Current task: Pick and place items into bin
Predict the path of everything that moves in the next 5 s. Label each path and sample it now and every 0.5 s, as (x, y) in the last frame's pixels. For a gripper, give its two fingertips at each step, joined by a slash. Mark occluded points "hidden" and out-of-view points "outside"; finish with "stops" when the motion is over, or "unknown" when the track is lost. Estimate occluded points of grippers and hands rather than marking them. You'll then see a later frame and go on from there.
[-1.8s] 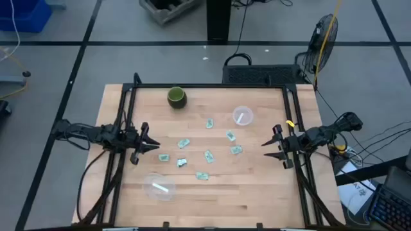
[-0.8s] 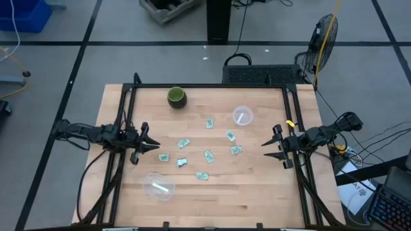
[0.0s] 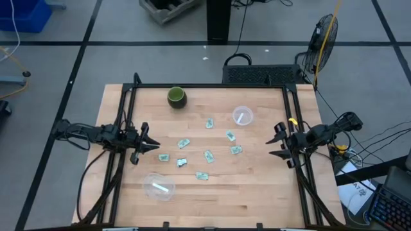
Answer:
small green packet: (236, 150) (236, 150) (236, 150) (236, 150) (236, 150) (236, 153) (235, 155) (231, 143) (234, 128) (241, 110) (241, 113)
robot's right gripper: (269, 152)/(266, 144) (261, 147)/(259, 139) (237, 159)/(236, 152) (235, 148)/(235, 142) (236, 155)/(236, 148) (237, 155)/(237, 149) (236, 154)/(236, 151) (230, 148)/(230, 147) (238, 115)/(239, 114) (241, 108)/(242, 107) (241, 113)/(242, 112)

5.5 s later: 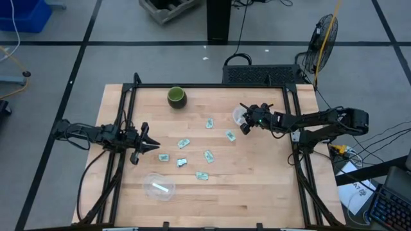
small green packet: (231, 135) (231, 135) (231, 135) (231, 135) (231, 135) (231, 135) (230, 135) (226, 138) (220, 143) (214, 147) (216, 135)
robot's right gripper: (243, 115)/(244, 114) (236, 117)/(239, 114) (233, 141)/(232, 136) (232, 145)/(232, 140) (230, 142)/(231, 138) (232, 141)/(233, 137) (231, 139)/(231, 138) (228, 141)/(228, 141) (223, 146)/(223, 146) (215, 157)/(215, 157) (218, 137)/(218, 137)

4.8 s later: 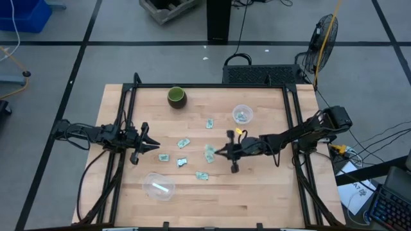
small green packet: (210, 149) (225, 120) (238, 111) (239, 113) (239, 116) (239, 116) (239, 116) (240, 116) (240, 116) hidden hidden
robot's right gripper: (214, 152)/(214, 152) (226, 124)/(226, 124) (238, 114)/(238, 114) (240, 115)/(240, 115) (239, 115)/(240, 113) (224, 130)/(224, 128) (213, 137)/(213, 132) (211, 130)/(211, 125) stops

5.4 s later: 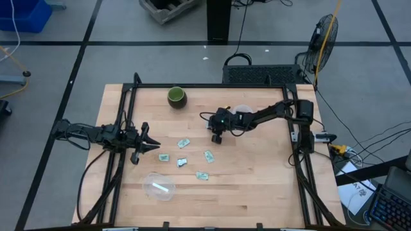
small green packet: (209, 124) hidden hidden hidden hidden (241, 115) (241, 116) (241, 116) hidden (241, 116) (241, 116)
robot's right gripper: (210, 128)/(211, 126) (211, 129)/(211, 129) (209, 132)/(209, 132) (224, 118)/(224, 118) (236, 113)/(236, 113) (238, 112)/(239, 112) (240, 113)/(240, 113) (238, 115)/(240, 112) (228, 124)/(229, 119) (223, 149)/(221, 144) (212, 165)/(210, 158)

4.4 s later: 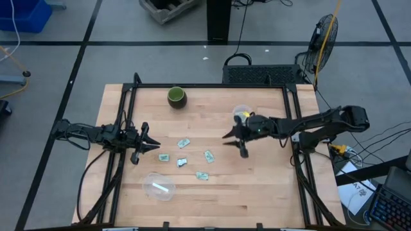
small green packet: (209, 157) (209, 157) (209, 157) (209, 157) (209, 156) (210, 156) (211, 155) hidden hidden hidden (238, 114)
robot's right gripper: (223, 144)/(222, 138) (215, 165)/(213, 158) (209, 163)/(207, 157) (209, 162)/(207, 156) (210, 160)/(209, 153) (210, 157)/(209, 154) (209, 154)/(209, 154) (209, 152)/(209, 152) (216, 135)/(216, 135) (231, 110)/(231, 110) (235, 109)/(235, 109)

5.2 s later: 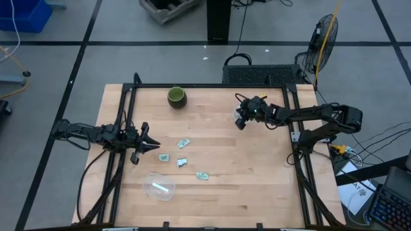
robot's left gripper: (160, 144)/(160, 147) (160, 144)/(160, 147) (160, 144)/(160, 147) (160, 145)/(160, 147) (160, 144)/(160, 147) (160, 144)/(160, 147) (160, 144)/(160, 147) (160, 144)/(160, 147) (160, 144)/(160, 147) (160, 142)/(160, 144) (148, 124)/(147, 127)
robot's right gripper: (236, 110)/(236, 110) (237, 112)/(237, 112) (236, 113)/(238, 111) (230, 125)/(230, 122) (243, 135)/(243, 132) (253, 134)/(253, 131) (257, 135)/(257, 133) stops

